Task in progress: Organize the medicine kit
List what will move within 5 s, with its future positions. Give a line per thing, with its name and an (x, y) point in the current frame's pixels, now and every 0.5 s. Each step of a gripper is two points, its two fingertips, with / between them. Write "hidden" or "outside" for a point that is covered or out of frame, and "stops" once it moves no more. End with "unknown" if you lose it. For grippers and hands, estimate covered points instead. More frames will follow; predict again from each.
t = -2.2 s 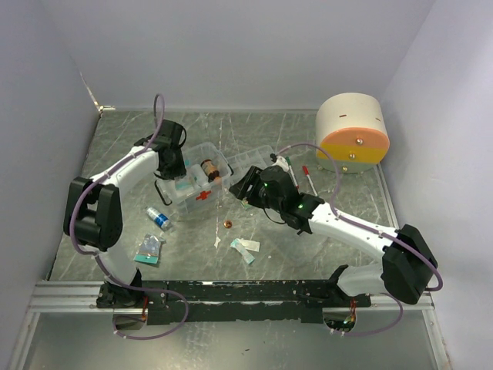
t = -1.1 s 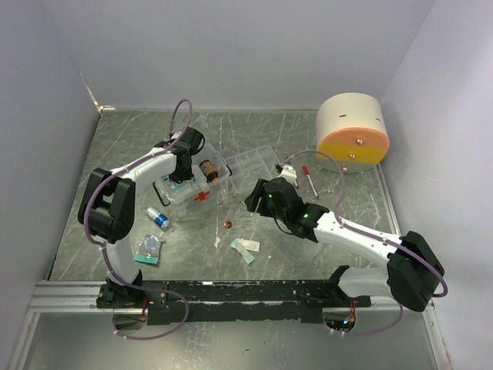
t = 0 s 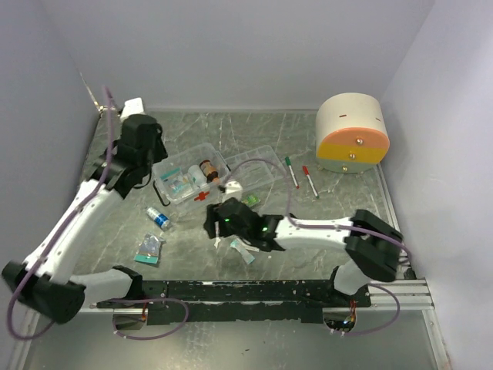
clear zip bag with teal strip: (149, 250) (149, 250) (157, 250) (170, 251) (180, 249) (189, 229) (198, 210) (195, 192) (178, 183) (177, 186) (176, 187)
robot's left gripper: (151, 148)/(161, 145) (113, 160)/(134, 154) (107, 168)/(128, 161) (114, 166)/(135, 160) (116, 166)/(136, 160) (124, 169)/(145, 164) (163, 183)/(183, 180) (158, 182)/(176, 177) (124, 180)/(143, 171) stops
robot's right gripper: (204, 225)/(221, 220) (153, 239)/(167, 232) (157, 242)/(167, 237) (186, 241)/(196, 235) (178, 242)/(188, 236) (192, 237)/(194, 236) (206, 209)/(208, 209) (206, 172)/(208, 171) (180, 167)/(182, 167) (178, 175)/(180, 174) (175, 178)/(180, 175)

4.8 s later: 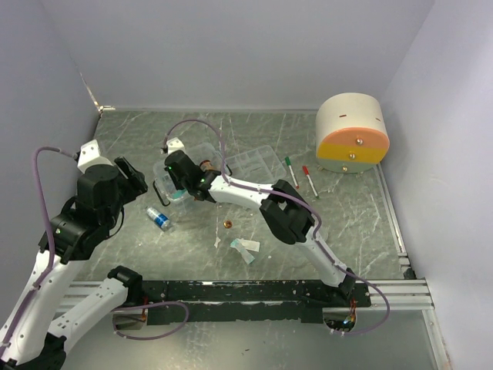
robot's left gripper: (123, 182)/(142, 173) (123, 181)/(142, 173) (124, 181)/(143, 172) (129, 174)/(152, 167) (146, 167)/(169, 165) (149, 176)/(169, 170) (133, 210)/(152, 194) (144, 224)/(153, 215) (153, 222)/(163, 210) (153, 225)/(162, 215) (149, 218)/(153, 213)
robot's right gripper: (175, 177)/(179, 175) (175, 177)/(181, 174) (174, 177)/(182, 174) (187, 148)/(202, 145) (241, 195)/(257, 190) (240, 220)/(255, 216) (259, 203)/(275, 204) (274, 196)/(289, 200) (279, 193)/(294, 198) stops

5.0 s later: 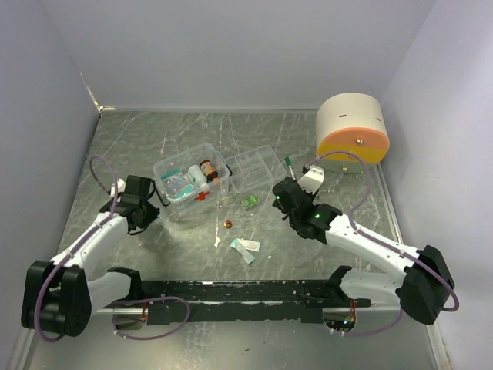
white bottle with blue label: hidden hidden (156, 163) (190, 159) (193, 174) hidden hidden hidden (196, 203) stops
robot's left gripper: (150, 219)/(154, 214) (132, 194)/(136, 190) (161, 172)/(166, 172) (189, 167)/(193, 169) (187, 177)/(190, 181) (192, 189)/(195, 193) (191, 192)/(194, 196) (187, 192)/(194, 200) (189, 181)/(194, 187) (170, 164)/(187, 173) (154, 176)/(178, 177)
robot's right gripper: (281, 194)/(295, 200) (283, 192)/(297, 197) (278, 192)/(292, 197) (271, 195)/(285, 200) (267, 203)/(280, 208) (267, 205)/(280, 210) (268, 204)/(280, 209) (269, 203)/(282, 208) (271, 203)/(284, 207) (270, 195)/(285, 199) (252, 204)/(266, 207)

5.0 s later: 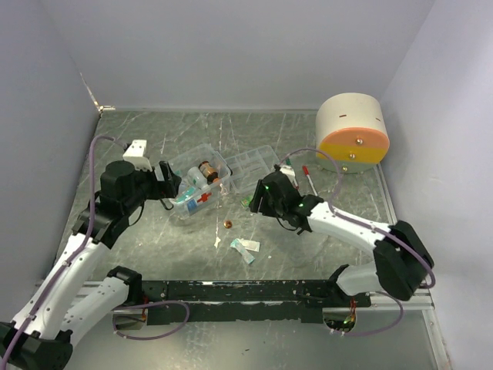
robot's left gripper: (154, 177)/(179, 177) (174, 183)/(193, 186) (187, 187)/(202, 190) (188, 188)/(202, 191) (190, 189)/(203, 191) (190, 189)/(203, 191) (190, 189)/(203, 191) (190, 189)/(203, 192) stops
robot's right gripper: (250, 205)/(265, 208) (243, 208)/(258, 211) (247, 189)/(262, 192) (247, 183)/(261, 184) (260, 190)/(274, 190) (248, 203)/(271, 198) (244, 209)/(265, 198) (244, 209)/(260, 201) (246, 200)/(260, 193) (253, 170)/(267, 164) (252, 182)/(265, 174)

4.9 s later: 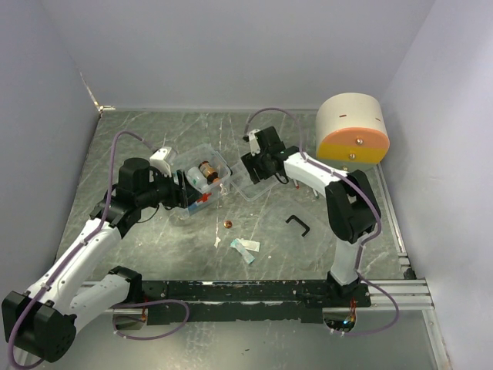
robot's left gripper: (187, 191)/(201, 194) (187, 192)/(201, 194) (187, 187)/(202, 190) (180, 182)/(195, 184) (167, 177)/(184, 178) (166, 176)/(183, 178) (166, 177)/(184, 178) (166, 177)/(184, 178) (165, 177)/(183, 179) stops
robot's right gripper: (252, 179)/(265, 171) (251, 188)/(265, 178) (250, 180)/(267, 171) (236, 209)/(255, 202) (231, 215)/(248, 213) (223, 222)/(236, 219) (223, 224)/(232, 221) (227, 221)/(233, 219) (253, 178)/(260, 178) (253, 159)/(259, 159) (251, 157)/(257, 157)

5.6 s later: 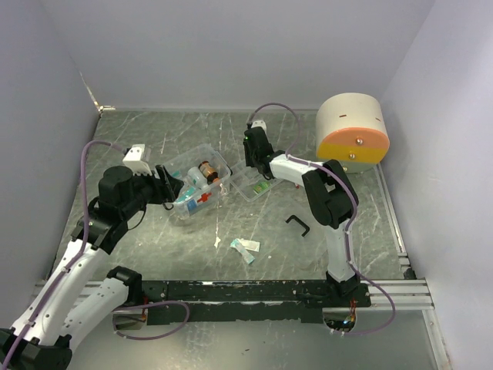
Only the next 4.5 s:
robot's left gripper: (164, 181)/(182, 181) (164, 181)/(182, 181) (164, 180)/(182, 181) (170, 172)/(187, 174) (171, 173)/(187, 175) (172, 172)/(188, 175) (170, 172)/(187, 174) stops
robot's right gripper: (250, 158)/(256, 157) (247, 158)/(260, 156) (256, 160)/(270, 159) (246, 227)/(255, 220) (240, 255)/(248, 247) (241, 255)/(246, 250) (240, 238)/(242, 236) (255, 178)/(257, 177) (270, 164)/(272, 163) (277, 163)/(280, 162)

